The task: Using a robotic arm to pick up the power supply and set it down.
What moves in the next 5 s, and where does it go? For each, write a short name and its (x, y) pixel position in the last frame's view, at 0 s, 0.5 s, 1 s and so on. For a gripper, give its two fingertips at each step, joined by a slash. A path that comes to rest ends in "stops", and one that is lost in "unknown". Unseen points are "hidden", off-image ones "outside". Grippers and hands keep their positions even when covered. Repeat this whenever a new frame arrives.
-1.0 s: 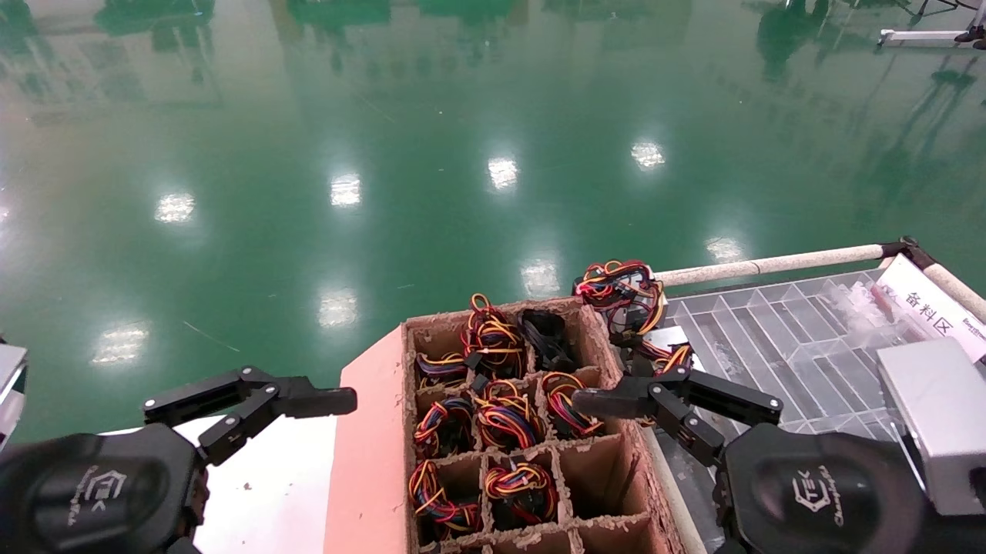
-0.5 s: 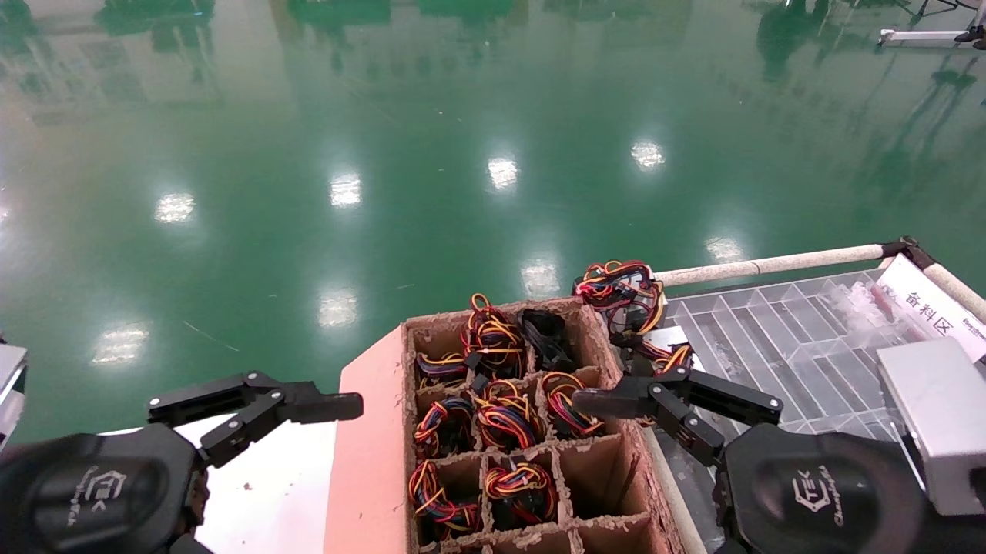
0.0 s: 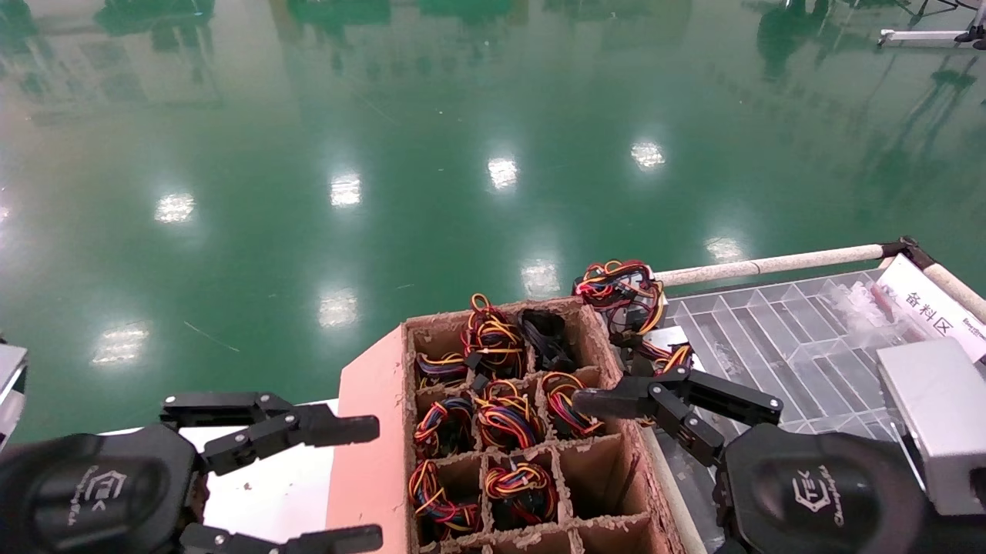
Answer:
power supply with colorful cables: (569, 419) (569, 419) (569, 419) (569, 419) (569, 419) (569, 419) (568, 416) (571, 382) (627, 280) (787, 218) (752, 375)
robot's left gripper: (369, 538)/(370, 423) (381, 497)/(380, 453) (382, 480)/(382, 469) (383, 479)/(382, 470) (383, 480)/(382, 469) (381, 497)/(380, 453) (369, 539)/(370, 423) outside/(356, 405) outside/(352, 401) stops
robot's right gripper: outside/(582, 438) outside/(583, 421) (549, 451)/(568, 369) (541, 427)/(561, 363) (558, 435)/(575, 384) (566, 429)/(577, 401) (573, 417)/(576, 409) (574, 348)/(576, 345) (661, 192)/(663, 189) (832, 155)/(835, 152) (813, 321)/(814, 317)

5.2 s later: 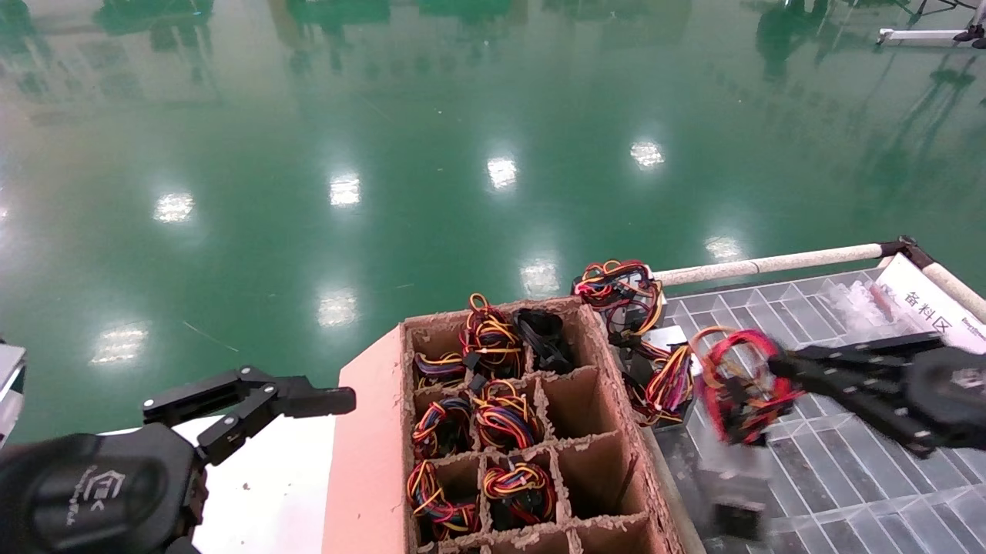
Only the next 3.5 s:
power supply with colorful cables: (738, 437) (690, 412) (683, 405) (702, 422) (704, 429) stops
robot's right gripper: (774, 355)/(775, 351) (717, 360)/(719, 357) (710, 357)/(712, 354) (733, 384)/(735, 382) (739, 391)/(742, 385) (741, 353)/(753, 334) (722, 353)/(742, 309) (685, 387)/(703, 319)

